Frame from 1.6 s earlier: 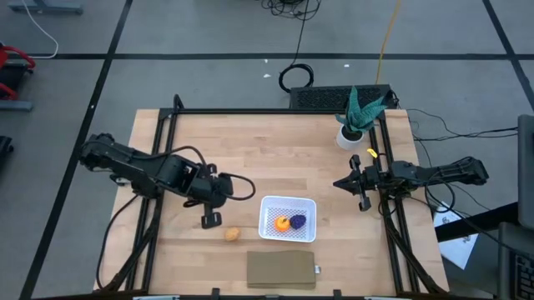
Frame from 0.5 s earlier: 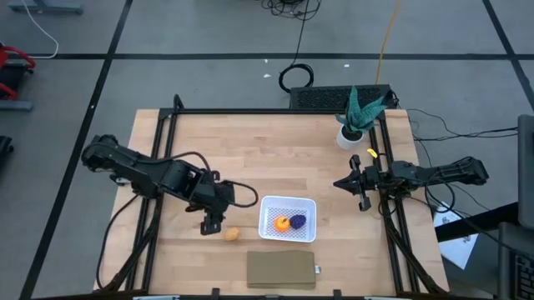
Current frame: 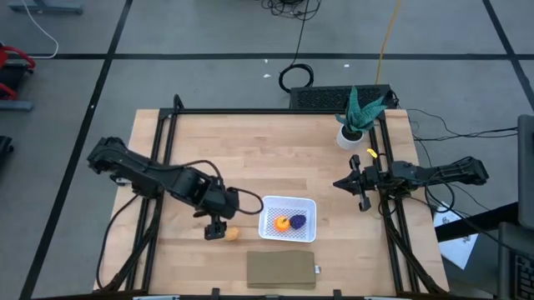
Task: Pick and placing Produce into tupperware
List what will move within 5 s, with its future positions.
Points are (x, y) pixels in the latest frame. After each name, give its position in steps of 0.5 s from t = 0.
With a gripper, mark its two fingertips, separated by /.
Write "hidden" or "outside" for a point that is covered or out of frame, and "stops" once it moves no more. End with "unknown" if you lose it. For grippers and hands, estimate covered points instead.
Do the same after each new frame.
robot's left gripper: (226, 205)/(227, 227) (228, 209)/(229, 230) (230, 219)/(231, 240) (232, 220)/(234, 240) (231, 222)/(233, 242) (232, 224)/(233, 244) (231, 225)/(232, 240) (232, 230)/(231, 239) (233, 227)/(232, 237) (234, 223)/(233, 234) (233, 212)/(232, 224)

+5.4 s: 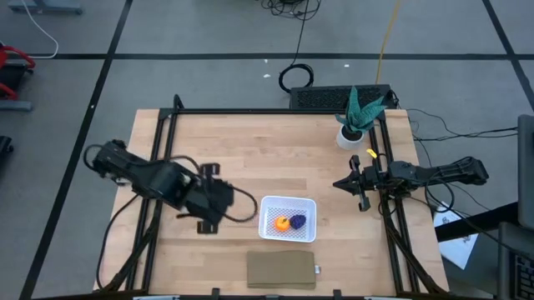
tan potato: hidden (211, 173) hidden hidden hidden (268, 212) (279, 217) (284, 224) stops
robot's left gripper: (227, 193)/(227, 205) (213, 169)/(215, 181) (210, 170)/(212, 182) (218, 172)/(219, 183) (245, 194)/(244, 206) (266, 210)/(265, 221) (281, 214)/(279, 224) (283, 224)/(280, 233) stops

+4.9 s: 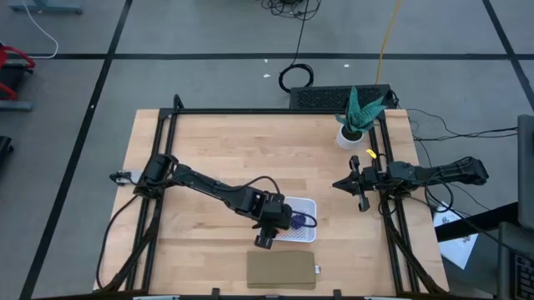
robot's left gripper: (282, 221)/(279, 231) (284, 217)/(282, 227) (283, 217)/(281, 227) (283, 219)/(281, 229) (284, 220)/(281, 230) (285, 220)/(282, 230) (287, 211)/(284, 221) (285, 207)/(283, 217) (284, 208)/(282, 218) (282, 219)/(279, 230) (279, 218)/(276, 228)

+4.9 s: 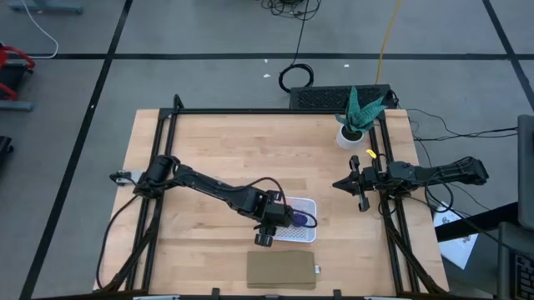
robot's left gripper: (279, 218)/(276, 228) (278, 223)/(275, 232) (279, 224)/(276, 236) (280, 223)/(276, 236) (279, 225)/(278, 226) (276, 208)/(276, 208) (247, 177)/(247, 177) (224, 173)/(224, 173) (221, 167)/(221, 167) (213, 167)/(213, 167) (205, 168)/(205, 168)

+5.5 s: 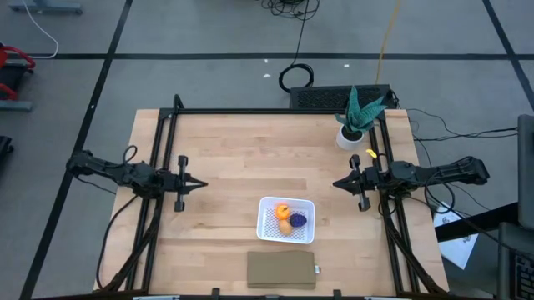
robot's left gripper: (208, 185)/(208, 185) (208, 188)/(208, 188) (209, 184)/(209, 184) (212, 174)/(212, 174) (212, 185)/(212, 185) (212, 185)/(212, 185) (213, 179)/(213, 180) stops

